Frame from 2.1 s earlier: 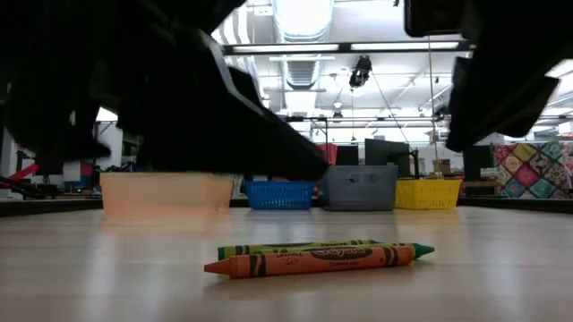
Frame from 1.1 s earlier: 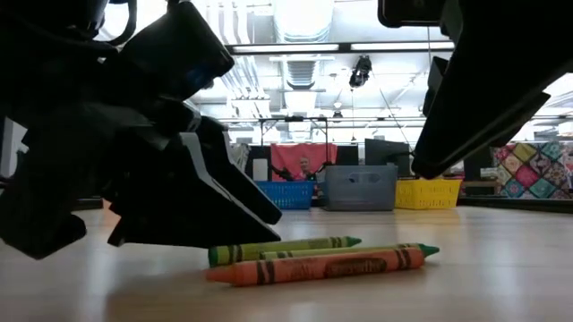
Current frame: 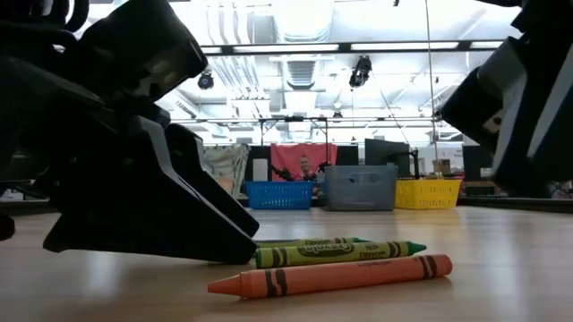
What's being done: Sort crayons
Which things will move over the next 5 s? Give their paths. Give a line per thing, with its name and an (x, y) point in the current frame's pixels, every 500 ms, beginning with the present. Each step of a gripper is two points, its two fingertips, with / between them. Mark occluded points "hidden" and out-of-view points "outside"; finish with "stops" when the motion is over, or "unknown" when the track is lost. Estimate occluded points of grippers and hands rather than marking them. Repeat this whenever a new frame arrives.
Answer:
green crayon: (298, 247) (298, 247) (286, 213) (267, 156) (255, 122) hidden hidden hidden hidden hidden (241, 29)
robot's left gripper: (251, 230)/(246, 252) (253, 250)/(250, 281) (252, 263)/(252, 268) (250, 215)/(250, 215) (204, 65)/(204, 65) outside outside outside outside outside outside
robot's right gripper: (516, 153)/(494, 166) (524, 153)/(506, 163) (510, 149)/(494, 159) (488, 143)/(474, 152) (353, 113)/(353, 115) outside outside outside outside outside (254, 2)/(254, 2)

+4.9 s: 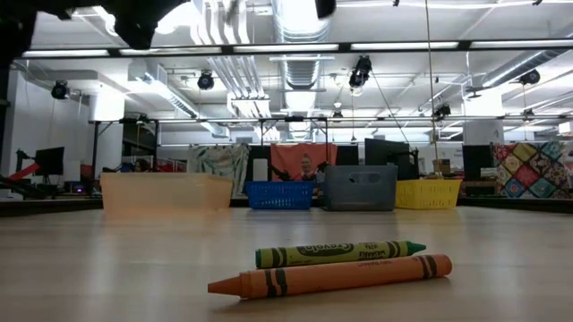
green crayon: (232, 9) (279, 108) (291, 160) hidden hidden hidden hidden hidden hidden hidden hidden
green crayon: (339, 253) (339, 253) (339, 253) (339, 253) (339, 253) (339, 253) (339, 253) (339, 253) (345, 254) (346, 240) (280, 176)
robot's left gripper: outside (233, 65)/(235, 56) (231, 84)/(234, 77) (233, 90)/(236, 83) (247, 81)/(246, 69) (253, 85)/(245, 69) (267, 122)/(243, 97) (315, 183)/(311, 175) (316, 246)/(316, 254) (304, 251)/(305, 253) (267, 185)/(267, 185)
robot's right gripper: outside (287, 94)/(287, 94) (289, 155)/(290, 155) (292, 145)/(297, 145) (299, 74)/(302, 80) (328, 56)/(330, 69) (375, 49)/(376, 71) (412, 78)/(409, 103) (397, 132)/(396, 149) (381, 129)/(382, 143) (402, 117)/(398, 130)

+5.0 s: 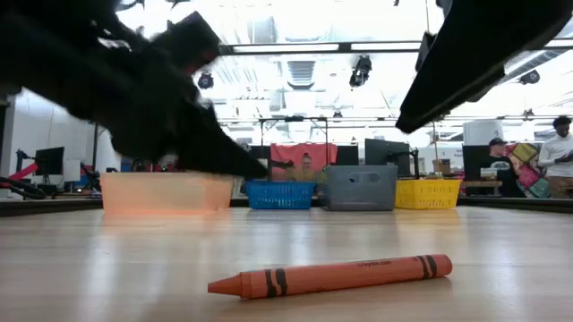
green crayon: (280, 176) (227, 32) hidden hidden hidden (260, 78) (281, 144) hidden hidden hidden hidden
robot's left gripper: (267, 185)/(267, 185) (212, 10)/(212, 10) outside outside outside (211, 35)/(220, 22) (211, 36)/(220, 27) (215, 52)/(223, 44) (230, 76)/(231, 63) (243, 50)/(236, 27) outside
robot's right gripper: (402, 117)/(398, 130) (328, 66)/(333, 70) outside/(230, 4) outside outside (263, 74)/(263, 74) (289, 160)/(289, 160) (285, 148)/(291, 148) (290, 72)/(294, 79) (332, 16)/(331, 36) outside/(321, 28)

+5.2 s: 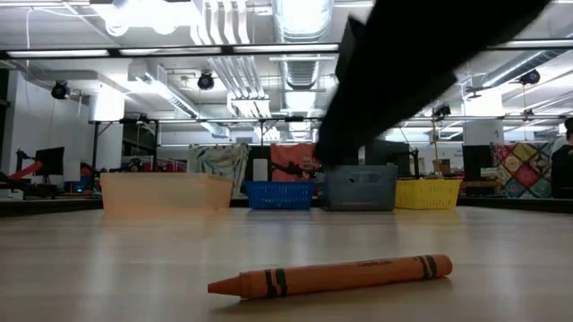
orange crayon: (332, 276) (343, 275) (348, 248) (350, 140) (363, 129) (413, 175) (414, 179) hidden hidden hidden hidden
robot's left gripper: outside outside outside outside (211, 58)/(212, 53) (192, 66)/(192, 57) (195, 60)/(195, 52) (195, 61)/(195, 53) (186, 61)/(186, 55) (178, 44)/(177, 40) (168, 35)/(166, 34)
robot's right gripper: (322, 92)/(315, 123) (391, 291)/(371, 275) (374, 292)/(373, 291) (356, 138)/(356, 138) (363, 127)/(363, 127) (416, 172)/(417, 172) (419, 185)/(420, 185) (419, 189)/(421, 189) (397, 166)/(402, 166) (375, 106)/(377, 108) (372, 96)/(372, 98)

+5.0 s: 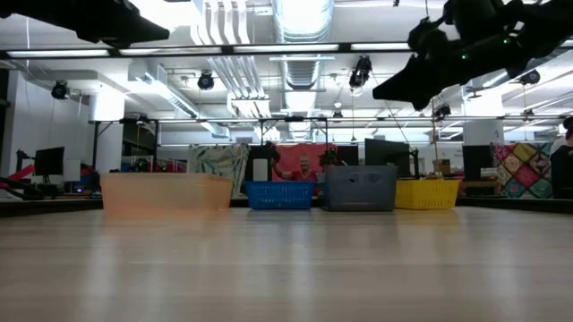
robot's left gripper: (168, 35)/(166, 34) (153, 30)/(153, 30) (145, 39)/(145, 39) (151, 54)/(151, 54) (156, 66)/(156, 66) (160, 75)/(160, 75) (162, 83)/(162, 83) (163, 87)/(163, 87) (165, 94)/(165, 94) (154, 97)/(154, 97) (148, 56)/(148, 56)
robot's right gripper: (372, 96)/(372, 98) (399, 88)/(397, 90) (419, 88)/(417, 90) (427, 93)/(425, 95) (427, 98)/(426, 100) (428, 106)/(428, 109) (429, 106)/(428, 109) (435, 112)/(436, 114) (438, 94)/(438, 95) stops

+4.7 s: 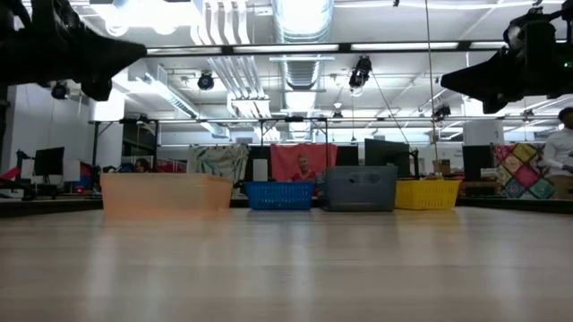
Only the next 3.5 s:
robot's left gripper: (148, 57)/(148, 57) (150, 58)/(150, 58) (154, 69)/(154, 69) (157, 78)/(157, 78) (158, 85)/(158, 85) (159, 90)/(159, 90) (160, 93)/(160, 93) (161, 98)/(161, 98)

